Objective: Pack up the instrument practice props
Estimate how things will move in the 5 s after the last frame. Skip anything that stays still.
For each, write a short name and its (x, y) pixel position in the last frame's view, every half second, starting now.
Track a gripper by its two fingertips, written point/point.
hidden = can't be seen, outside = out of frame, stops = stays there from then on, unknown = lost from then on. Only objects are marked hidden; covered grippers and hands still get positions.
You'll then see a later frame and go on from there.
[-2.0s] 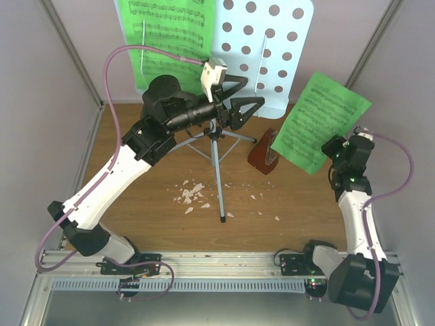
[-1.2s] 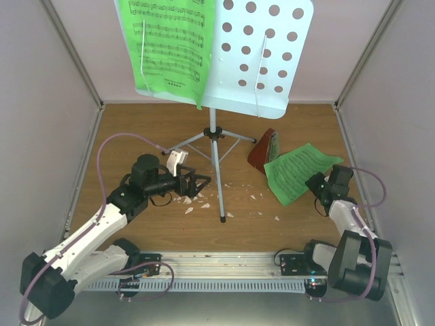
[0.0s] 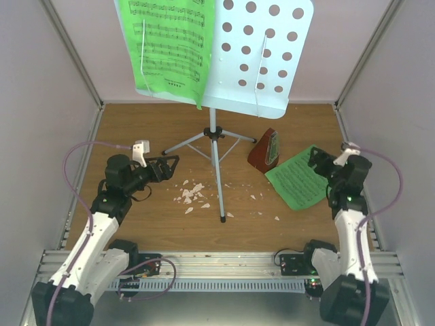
robot's left gripper: (161, 158)/(178, 157) (149, 154)/(169, 153) (135, 141)/(158, 142) (132, 125)/(154, 129) (137, 128)/(157, 131) (130, 93)/(151, 98) (132, 64)/(145, 67) (139, 60)/(146, 63) (143, 52)/(149, 54) (147, 58)/(147, 58) (146, 57)/(146, 58)
robot's right gripper: (312, 149)/(331, 158) (234, 178)/(249, 166) (217, 142)/(228, 119) (203, 95)/(219, 79) (195, 68)/(212, 60) (201, 56)/(201, 56) stops

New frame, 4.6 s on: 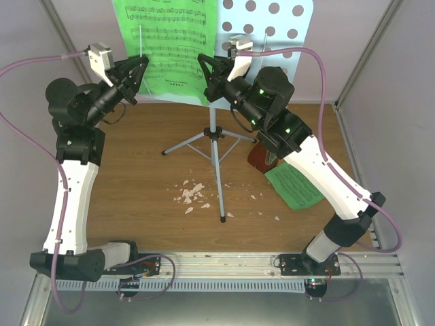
green music sheet: (170, 46) (194, 47) (326, 50) (306, 101) (241, 176) (285, 163) (301, 172) (310, 180) stops
robot's left gripper: (146, 58)/(147, 59) (146, 56)/(147, 56) (143, 53)/(153, 58) (126, 87)/(153, 96) (118, 121)/(147, 124) (116, 123)/(146, 126) (116, 123)/(146, 126) (116, 123)/(146, 126) (117, 123)/(146, 127) (147, 134)/(164, 138) (198, 156)/(211, 162)
robot's right gripper: (202, 56)/(202, 56) (210, 67)/(210, 67) (332, 79)/(332, 79) (312, 123)/(312, 123) (268, 173)/(268, 173) (302, 172)/(302, 172) (312, 190)/(312, 190) (316, 193)/(316, 194) (321, 179)/(332, 201) (303, 149)/(316, 164) (247, 143)/(258, 151)

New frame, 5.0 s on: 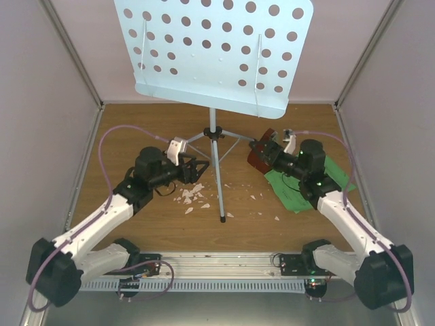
robot's left gripper: (196, 158)/(209, 163) (197, 143)/(212, 153) (192, 142)/(209, 153) stops
robot's right gripper: (250, 144)/(261, 152) (228, 137)/(235, 147) (222, 132)/(228, 140) (221, 132)/(224, 136) (222, 132)/(224, 134) (217, 133)/(221, 141) (218, 135)/(219, 138) (219, 132)/(222, 138) (221, 133)/(223, 137) (221, 135)/(222, 136) (225, 138)/(226, 137)

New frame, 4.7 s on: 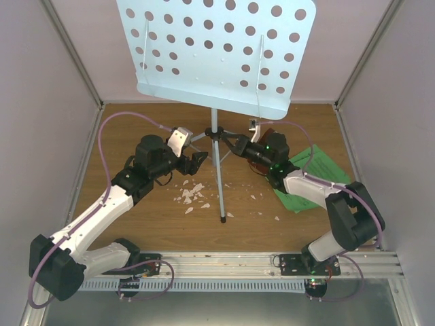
robot's right gripper: (222, 136)/(224, 137) (225, 140)/(227, 137) (226, 141)/(230, 136) (233, 148)/(244, 135) (231, 131)/(237, 126) (225, 137)/(228, 134) (227, 136)/(227, 135) (225, 139)/(226, 138) (225, 146)/(230, 139) (227, 145)/(234, 141) (227, 137)/(228, 146)

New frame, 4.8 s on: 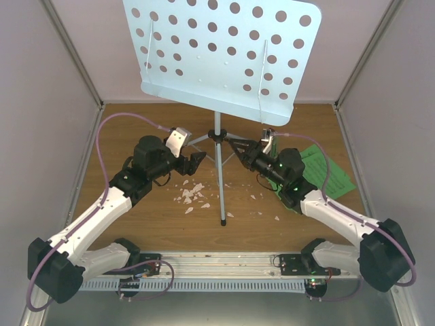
light blue music stand: (220, 74) (220, 74) (220, 74) (221, 74) (224, 75) (224, 75) (225, 76) (231, 76) (228, 76) (235, 77) (236, 77)
robot's right gripper: (230, 140)/(232, 146) (225, 133)/(226, 144) (224, 137)/(225, 146) (224, 139)/(225, 141) (237, 140)/(238, 146) (233, 133)/(235, 141) (228, 137)/(229, 140) (235, 138)/(236, 139) (230, 139)/(232, 138) (235, 142)/(238, 140) (233, 154)/(249, 140)

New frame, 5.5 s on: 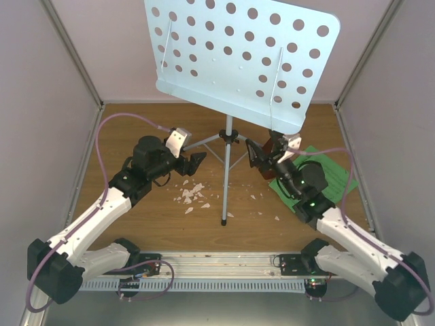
robot's left gripper: (188, 142)/(206, 154) (188, 142)/(206, 154) (188, 142)/(206, 154) (188, 142)/(206, 154) (188, 142)/(206, 154) (188, 142)/(206, 154) (188, 142)/(206, 154) (190, 147)/(204, 157) (201, 157)/(212, 166) (210, 162)/(221, 168) (218, 156)/(228, 161)
robot's right gripper: (247, 140)/(269, 129) (232, 140)/(239, 150) (235, 138)/(236, 153) (238, 138)/(239, 151) (237, 137)/(237, 144) (237, 139)/(237, 141) (244, 130)/(245, 144) (278, 126)/(285, 128) (250, 116)/(253, 108) (232, 114)/(232, 107) (226, 109)/(226, 102)

